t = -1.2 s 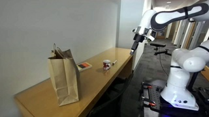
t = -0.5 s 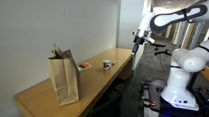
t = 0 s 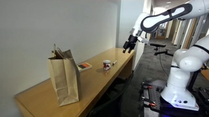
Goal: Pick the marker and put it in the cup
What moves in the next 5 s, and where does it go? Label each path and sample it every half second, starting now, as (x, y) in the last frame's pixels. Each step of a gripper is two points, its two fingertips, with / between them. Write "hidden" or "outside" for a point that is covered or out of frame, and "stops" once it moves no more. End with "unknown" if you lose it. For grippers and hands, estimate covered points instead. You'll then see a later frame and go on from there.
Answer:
white marker with black cap: (115, 62) (115, 62) (115, 62) (115, 62) (115, 62) (114, 63) (114, 63) (113, 60) (111, 57) (110, 54) (107, 56)
gripper: (128, 53)/(124, 52) (123, 52)/(116, 52) (119, 57)/(112, 56) (117, 61)/(111, 59) (117, 62)/(111, 61) (117, 63)/(111, 62) (115, 64)/(112, 63) (114, 64)/(113, 63) (112, 61)/(111, 60) (111, 55)/(109, 54) (108, 56)/(106, 55)

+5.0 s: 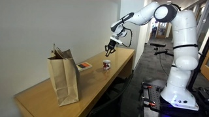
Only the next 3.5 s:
white marker with black cap: (107, 56) (106, 58) (106, 60) (106, 60) (106, 63) stops
gripper: (108, 56)/(106, 55) (109, 60)/(107, 59) (107, 59)/(106, 59) (107, 59)/(106, 58) (108, 59)/(105, 58) (108, 57)/(102, 53) (110, 53)/(103, 51) (113, 51)/(107, 51)

